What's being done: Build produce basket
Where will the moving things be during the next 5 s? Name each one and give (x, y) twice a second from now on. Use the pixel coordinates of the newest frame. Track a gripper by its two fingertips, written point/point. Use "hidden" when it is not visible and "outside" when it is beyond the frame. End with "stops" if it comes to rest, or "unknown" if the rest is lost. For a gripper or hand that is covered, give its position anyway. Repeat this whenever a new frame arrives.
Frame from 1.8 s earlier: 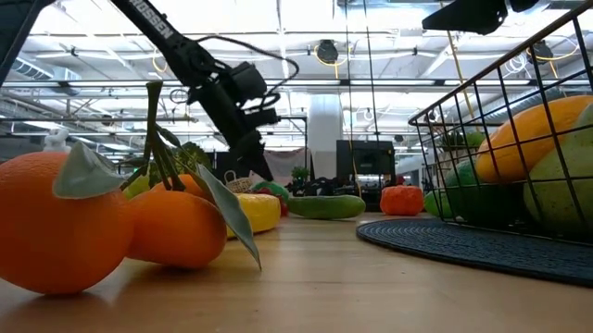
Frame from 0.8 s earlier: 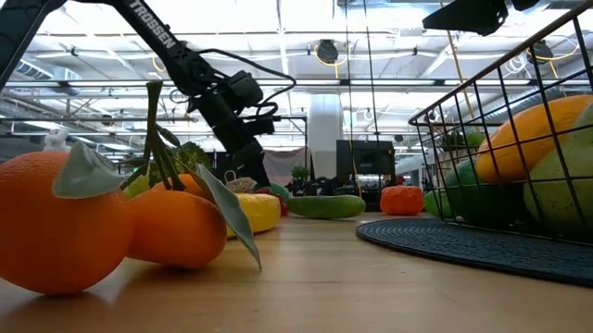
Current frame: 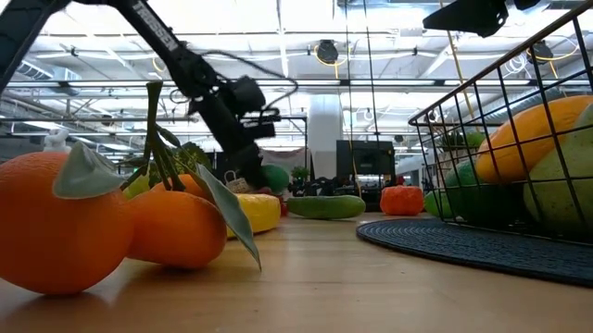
dark green lime: (271, 180) (274, 100) (288, 49) (300, 15) (304, 4) (298, 13) (298, 12) (297, 10) (297, 10) (291, 10) (289, 21)
robot's left gripper: (265, 186)/(268, 190) (273, 113)/(277, 108) (293, 65)/(290, 58) (316, 12)/(301, 39) (314, 13)/(305, 22) (300, 42)/(311, 8) (293, 51)/(309, 11) (298, 42)/(305, 3) (303, 39)/(304, 2) (297, 41)/outside (294, 55)/(290, 11)
robot's right gripper: outside/(425, 22) outside/(425, 22) outside/(425, 31) (425, 4)/(419, 40) (424, 3)/(419, 41) (423, 3)/(419, 42) (423, 3)/(418, 42) (423, 4)/(418, 41) (426, 2)/(416, 33) outside outside

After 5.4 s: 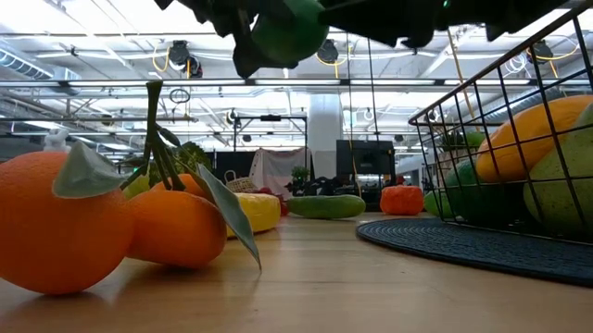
dark green lime: (290, 30) (297, 33) (304, 35) (315, 25) (354, 2) (423, 0) (461, 1) (500, 3) (509, 48) (505, 93) (495, 103)
yellow-orange mango: (542, 140) (542, 140) (542, 140) (542, 140) (542, 140) (542, 140) (542, 140) (542, 140) (547, 144) (550, 150) (550, 151)
robot's left gripper: (294, 62)/(289, 18) (306, 68)/(301, 25) (312, 70)/(311, 22) (312, 47)/outside (308, 39)/outside (303, 37)/outside (302, 43)/outside (302, 43)/outside (305, 39)/outside (306, 36)/outside (302, 41)/outside
robot's right gripper: (321, 14)/(312, 8) (309, 35)/(300, 25) (309, 25)/(302, 22) (317, 16)/(312, 20) outside outside outside/(474, 1) outside/(489, 4) (482, 11)/(458, 54) (503, 73)/(485, 104) (495, 39)/(470, 85)

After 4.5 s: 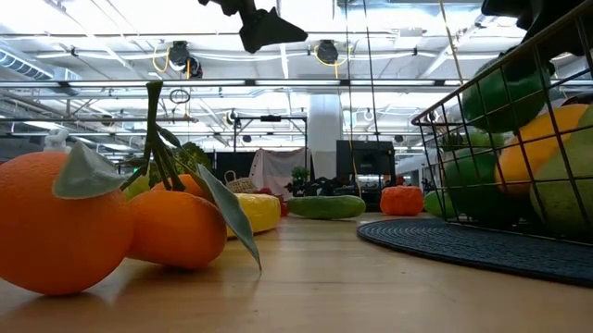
dark green lime: (505, 93) (495, 103) (487, 110) (487, 111) (487, 111) (503, 118) (519, 126) stops
light green lime: (443, 203) (443, 203) (443, 203) (443, 203) (443, 203) (443, 203) (443, 203) (443, 203) (443, 203) (443, 203) (441, 188)
yellow-orange mango: (550, 150) (550, 151) (550, 152) (550, 152) (551, 153) (556, 162) (562, 172) stops
robot's left gripper: (306, 36)/outside (302, 41)/outside (297, 54)/(293, 11) (292, 63)/(291, 31) (291, 65)/(289, 34) (291, 65)/(289, 34) (293, 61)/(292, 30) (295, 60)/(293, 28) (299, 54)/(298, 21) (298, 55)/(298, 22) (299, 50)/(296, 16)
robot's right gripper: (503, 73)/(485, 104) (495, 39)/(470, 85) (447, 33)/(444, 71) (431, 22)/(430, 59) (459, 35)/(442, 82) outside/(448, 58) (410, 82)/(423, 96) (420, 137)/(424, 145) (431, 158)/(431, 156) (443, 197)/(437, 187) (444, 203)/(442, 197)

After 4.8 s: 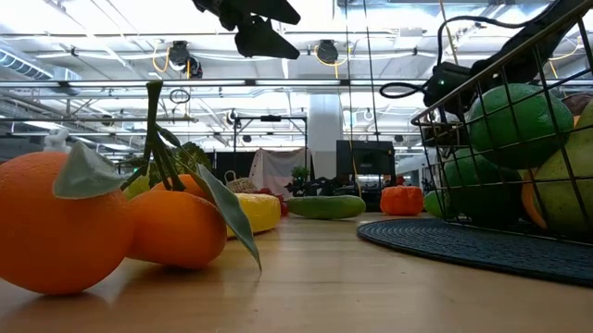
light green lime: (443, 203) (439, 166) (435, 129) (433, 84) (439, 60) (443, 57) (442, 51) (442, 49) (438, 25) (473, 21) (507, 18)
robot's left gripper: (298, 54)/(297, 20) (304, 42)/(300, 5) (304, 41)/(300, 5) (303, 42)/(300, 5) (303, 42)/(300, 5) (303, 42)/(300, 5) (303, 42)/(300, 5) (307, 36)/outside (307, 35)/outside stops
robot's right gripper: (447, 206)/(442, 198) (433, 179)/(435, 178) (424, 119)/(428, 131) (430, 81)/(429, 103) (437, 51)/(428, 78) (442, 48)/(429, 70) (442, 51)/(426, 55) (442, 49)/(426, 54) (438, 16)/(424, 35) (436, 9)/(424, 42) (452, 19)/(438, 51)

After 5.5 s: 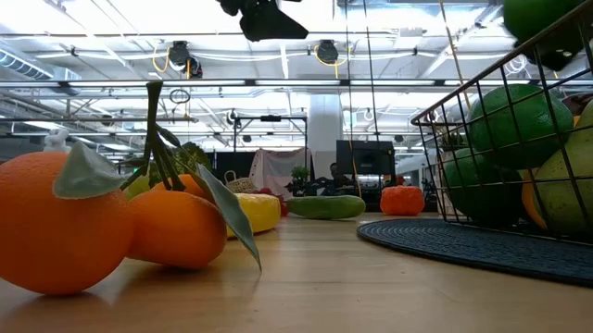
robot's left gripper: (307, 33)/outside (307, 32)/outside (307, 32)/outside (304, 38)/(303, 12) (295, 64)/(297, 47) (309, 63)/(310, 45) (321, 86)/(326, 75) (316, 90)/(326, 82) (303, 104)/(309, 98) (293, 110)/(297, 105) (293, 111)/(295, 106)
robot's right gripper: outside/(527, 40) outside outside (479, 28)/(474, 61) (451, 44)/(456, 62) (427, 55)/(435, 76) (398, 52)/(412, 70) (378, 100)/(392, 102) (372, 118)/(383, 114) (372, 163)/(377, 156) (382, 168)/(382, 165)

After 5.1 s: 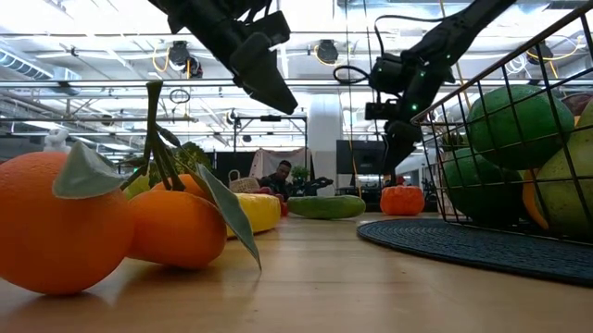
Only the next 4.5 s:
small orange pumpkin: (402, 201) (404, 201) (410, 201) (413, 163) (415, 120) (412, 82) (393, 30) (394, 25) stops
robot's left gripper: (293, 111)/(295, 106) (293, 111)/(296, 106) (293, 111)/(296, 106) (293, 111)/(296, 106) (292, 112)/(294, 107) (294, 110)/(297, 102) (293, 107)/(296, 97) (295, 99)/(294, 82) stops
robot's right gripper: (383, 168)/(383, 165) (393, 187)/(393, 183) (399, 196)/(400, 190) (392, 173)/(394, 169) (405, 103)/(409, 113) (403, 55)/(398, 86) outside/(380, 28) outside/(383, 6) outside/(383, 1) outside/(383, 4)

